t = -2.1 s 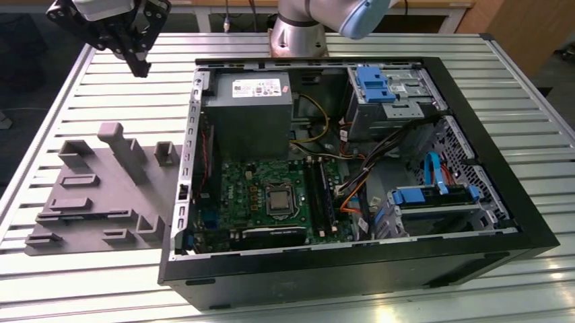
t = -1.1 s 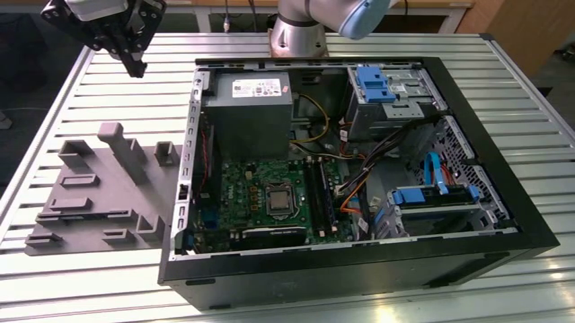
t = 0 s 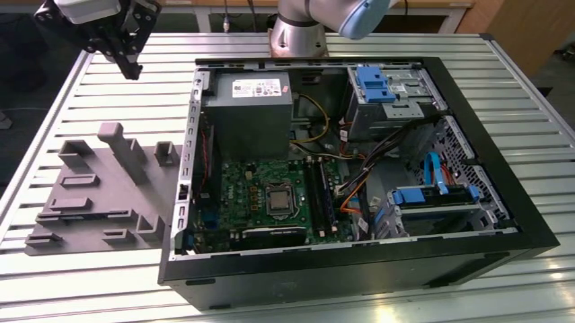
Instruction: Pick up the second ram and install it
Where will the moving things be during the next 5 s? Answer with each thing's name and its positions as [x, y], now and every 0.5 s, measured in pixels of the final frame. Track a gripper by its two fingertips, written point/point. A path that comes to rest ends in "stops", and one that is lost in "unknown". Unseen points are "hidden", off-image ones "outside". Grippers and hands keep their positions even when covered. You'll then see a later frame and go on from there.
gripper: [136, 78]/[136, 78] [134, 79]/[133, 79] [131, 80]/[131, 80] [129, 81]/[129, 81] [127, 82]/[127, 82] [125, 82]/[125, 82] [123, 83]/[122, 83] [121, 83]/[121, 83] [119, 84]/[119, 84] stops

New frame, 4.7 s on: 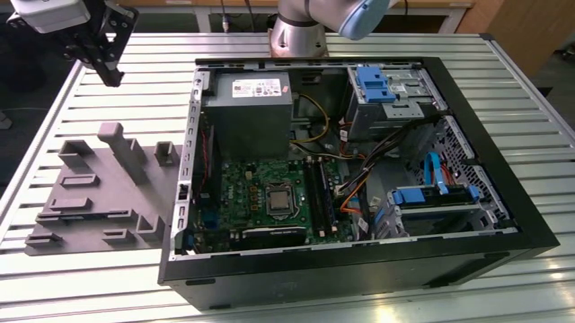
gripper: [117, 85]/[117, 85] [115, 85]/[115, 85] [114, 86]/[113, 86] [112, 87]/[112, 87] [111, 88]/[110, 88] [110, 89]/[110, 89] [110, 90]/[110, 90] [110, 91]/[109, 91] [109, 93]/[108, 93] stops

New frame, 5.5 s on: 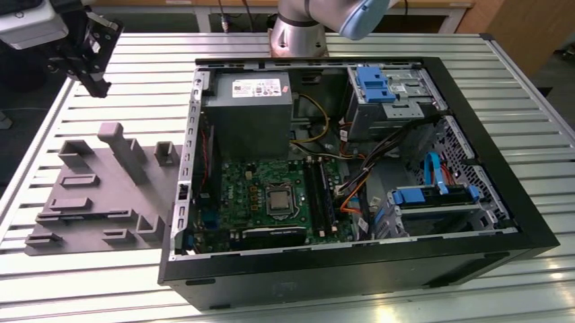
gripper: [104, 95]/[104, 95] [103, 96]/[102, 96] [102, 96]/[101, 97] [101, 97]/[100, 97] [101, 98]/[100, 98] [100, 100]/[100, 100] [98, 102]/[98, 102] [96, 104]/[96, 104] stops

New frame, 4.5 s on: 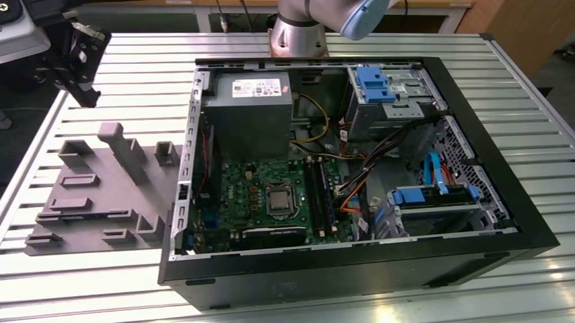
gripper: [94, 105]/[93, 105] [92, 105]/[92, 105] [91, 105]/[90, 105] [89, 106]/[89, 106] [88, 106]/[88, 106] [86, 107]/[86, 107] [85, 107]/[84, 107] [83, 108]/[82, 108] [81, 108]/[80, 108] stops

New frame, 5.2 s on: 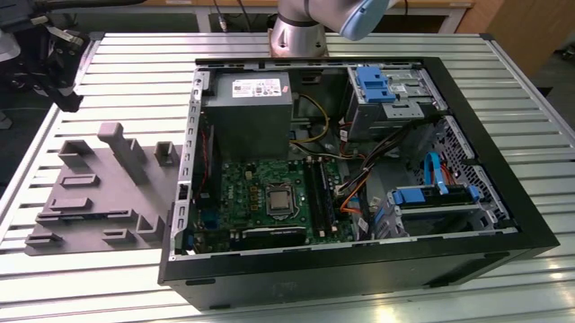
gripper: [76, 109]/[76, 109] [74, 110]/[73, 110] [71, 110]/[70, 110] [69, 111]/[68, 111] [66, 111]/[66, 111] [64, 111]/[63, 111] [62, 111]/[61, 111] [59, 112]/[59, 112] [57, 112]/[56, 112] [54, 112]/[54, 112] [52, 112]/[52, 112]

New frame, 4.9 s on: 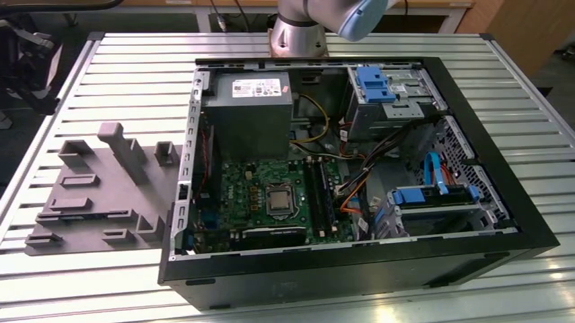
gripper: [52, 112]/[52, 112] [50, 113]/[50, 113] [48, 113]/[47, 113] [46, 113]/[45, 113] [44, 113]/[43, 113] [42, 113]/[41, 113] [40, 114]/[39, 114] [38, 114]/[37, 114] [36, 114]/[35, 114] stops

